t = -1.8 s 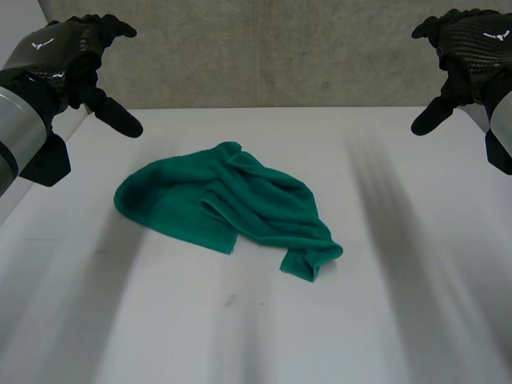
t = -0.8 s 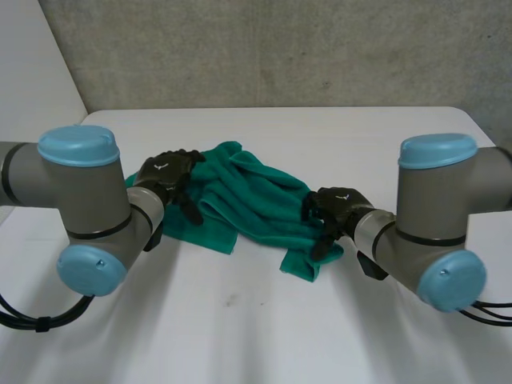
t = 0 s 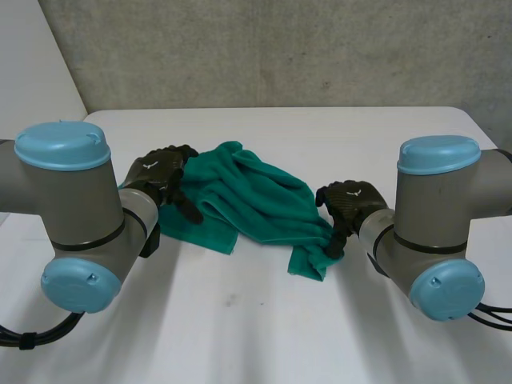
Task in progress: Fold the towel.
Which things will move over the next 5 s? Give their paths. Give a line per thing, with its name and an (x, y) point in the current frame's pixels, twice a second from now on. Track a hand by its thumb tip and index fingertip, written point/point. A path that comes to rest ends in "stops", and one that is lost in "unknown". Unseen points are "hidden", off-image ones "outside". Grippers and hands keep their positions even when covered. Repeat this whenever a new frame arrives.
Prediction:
green towel: (229, 204) (229, 204) (255, 191) (282, 178) (298, 174) (269, 215) (259, 231) (261, 231) (262, 231) (256, 146) (249, 61)
left robot hand: (199, 221)/(197, 154) (199, 223)/(198, 157) (222, 229)/(208, 166) (240, 232)/(218, 180) (231, 223)/(222, 200) (195, 216)/(198, 175) (181, 220)/(186, 179) (180, 231)/(180, 203) (180, 242)/(175, 227) outside outside
right robot hand: (330, 255)/(318, 203) (324, 254)/(313, 204) (318, 170)/(306, 135) (322, 99)/(309, 76) (355, 101)/(344, 76) (356, 183)/(346, 166) (357, 218)/(347, 203) (357, 220)/(347, 205) (358, 223)/(347, 207) outside outside

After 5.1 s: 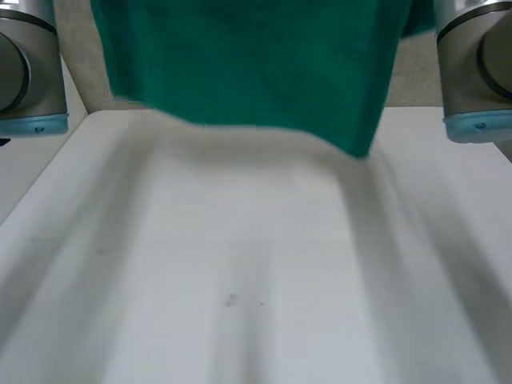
green towel: (248, 44) (262, 178) (269, 186) (246, 161) (276, 230) (267, 208) (258, 186) (266, 212) (261, 192) (262, 199) (297, 204)
left robot hand: outside (118, 164)/(120, 150) (115, 158)/(118, 146) (71, 132)/(74, 122) (122, 197)/(126, 186) (122, 206)/(126, 194) (123, 214)/(126, 202) (118, 216)/(124, 200) (134, 166)/(137, 153) (140, 170)/(146, 109) (137, 189)/(142, 124)
right robot hand: outside (365, 216)/(357, 200) (380, 236)/(386, 204) (458, 153)/(452, 141) (413, 218)/(398, 205) (403, 223)/(390, 208) (394, 229)/(382, 210) (408, 217)/(394, 202) (374, 164)/(367, 149) (387, 170)/(369, 120) outside

